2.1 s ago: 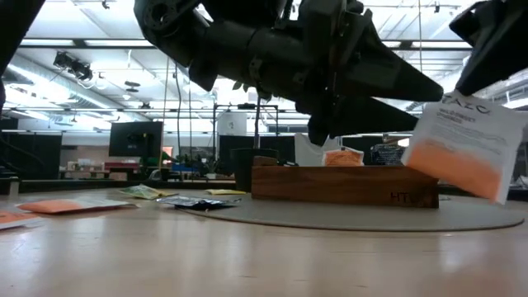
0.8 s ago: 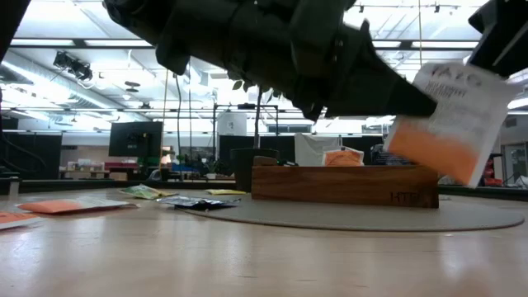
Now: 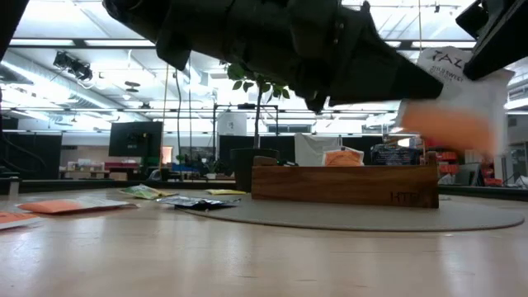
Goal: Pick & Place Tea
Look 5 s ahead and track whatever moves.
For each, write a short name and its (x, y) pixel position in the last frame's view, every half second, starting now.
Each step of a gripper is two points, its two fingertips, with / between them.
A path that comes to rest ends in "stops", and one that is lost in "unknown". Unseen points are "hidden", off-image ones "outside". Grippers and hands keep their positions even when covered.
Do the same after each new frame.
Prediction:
white and orange tea packet: (456, 101) (464, 105) (382, 112) (335, 110) (338, 133) (345, 153) (343, 166) (341, 170) stops
robot's left gripper: (438, 83)/(439, 82) (340, 27)/(340, 24) (234, 27)/(233, 25) (203, 18)/(202, 16) (172, 30)/(171, 28) (173, 30)/(171, 29) (172, 38)/(171, 36) (172, 43)/(170, 41) (139, 36)/(137, 34) outside (2, 33)/(0, 32)
robot's right gripper: (468, 76)/(467, 77) (476, 77)/(476, 78) (384, 92)/(384, 92) (342, 99)/(342, 99) (342, 113)/(342, 113) (350, 137)/(350, 137) (345, 144)/(346, 143) (343, 140)/(346, 137) (345, 115)/(346, 112) (353, 90)/(352, 89) (359, 79)/(359, 79)

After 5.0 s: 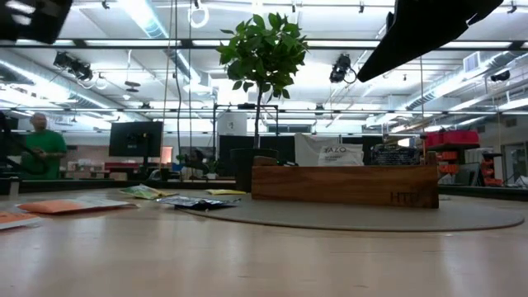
white and orange tea packet: (3, 220) (3, 220) (2, 217) (1, 209) (44, 152) (130, 76) (251, 50) (307, 57) (338, 52) (340, 63) (342, 75)
robot's left gripper: (2, 33)/(0, 32) outside outside outside outside (118, 48)/(117, 48) (244, 28)/(244, 28) (314, 35)/(314, 35) (342, 20)/(342, 20) (340, 27)/(340, 27) (322, 46)/(317, 35)
robot's right gripper: (359, 79)/(359, 79) (358, 78)/(358, 78) (359, 78)/(359, 79) (359, 88)/(359, 87) (358, 86)/(358, 85) (368, 78)/(355, 71) (384, 75)/(367, 67) (397, 52)/(376, 45) (369, 77)/(354, 67) (356, 81)/(353, 80) (367, 99)/(366, 99)

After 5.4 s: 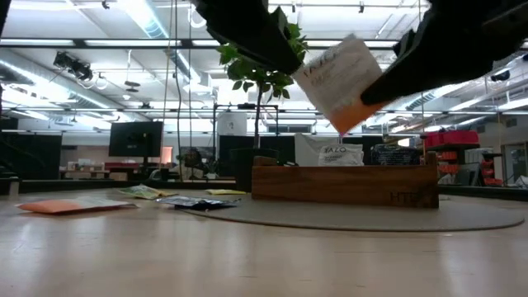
white and orange tea packet: (343, 84) (342, 88) (337, 89) (330, 90) (325, 97) (319, 108) (326, 112) (335, 131) (335, 147) (340, 158) (342, 168)
robot's left gripper: (298, 73)/(293, 67) (303, 67)/(300, 61) (301, 77)/(298, 66) (300, 83)/(298, 77) (296, 85)/(296, 85) (296, 102)/(296, 102) (302, 98)/(302, 98) (307, 126)/(307, 126) (310, 138)/(310, 138) (316, 147)/(315, 147) (321, 141)/(318, 145)
robot's right gripper: (362, 102)/(362, 102) (362, 108)/(362, 108) (352, 104)/(352, 104) (346, 98)/(346, 99) (365, 101)/(362, 102) (444, 82)/(430, 88) (447, 96)/(436, 98) (447, 98)/(437, 100) (444, 96)/(435, 98) stops

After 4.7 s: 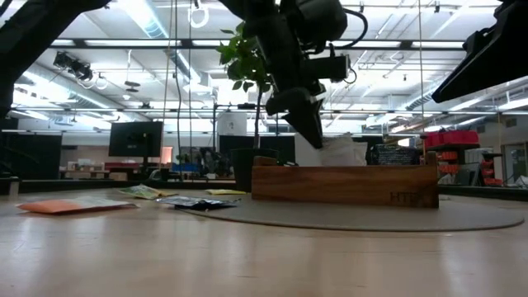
robot's left gripper: (319, 144)/(317, 146) (328, 130)/(326, 132) (368, 71)/(369, 69) outside (340, 20)/(340, 20) (217, 78)/(216, 78) (132, 150)/(131, 150) (143, 48)/(142, 47) (151, 64)/(150, 63) (122, 155)/(122, 152) (102, 164)/(98, 141)
robot's right gripper: (443, 96)/(434, 98) (440, 104)/(433, 104) (470, 67)/(457, 70) (470, 86)/(459, 88) (472, 82)/(459, 83) (466, 84)/(455, 85) (461, 85)/(451, 87) (461, 88)/(451, 89) (460, 89)/(450, 91) (451, 92)/(443, 93) (450, 91)/(442, 92)

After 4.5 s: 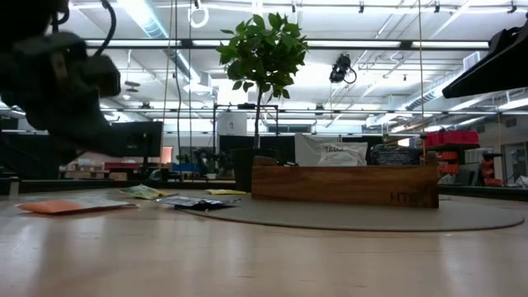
white and orange tea packet: (76, 205) (76, 205) (76, 205) (76, 205) (78, 202) (89, 194) (138, 163) (186, 113) (246, 93) (289, 75) (293, 67)
robot's left gripper: (122, 155)/(122, 152) (102, 164)/(98, 141) (92, 183)/(91, 165) (85, 205)/(88, 190) (75, 217)/(76, 208) (106, 171)/(106, 171) (138, 132)/(138, 132) (171, 86)/(171, 86) (234, 80)/(234, 80) (269, 53)/(269, 53) (273, 43)/(273, 43)
robot's right gripper: (451, 92)/(443, 93) (450, 91)/(442, 92) (449, 90)/(442, 92) (447, 90)/(440, 91) (447, 91)/(440, 92) (445, 90)/(438, 92) (414, 82)/(414, 84) (351, 47)/(347, 64) (322, 12)/(314, 47) (321, 25)/(314, 55) (320, 38)/(315, 58)

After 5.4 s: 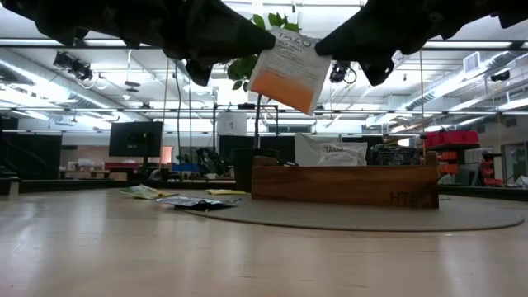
white and orange tea packet: (291, 71) (310, 103) (337, 122) (338, 150) (339, 161) (340, 166) stops
robot's left gripper: (273, 43)/(273, 43) (265, 53)/(265, 42) (251, 45)/(248, 34) (244, 37)/(239, 24) (239, 47)/(233, 36) (167, 94)/(145, 82) (54, 158)/(23, 143) outside outside outside outside
robot's right gripper: (317, 53)/(317, 54) (328, 87)/(328, 87) (352, 102)/(352, 102) (350, 131)/(350, 131) (349, 138)/(352, 138) (347, 136)/(357, 135) (349, 135)/(358, 135) (353, 124)/(361, 126) stops

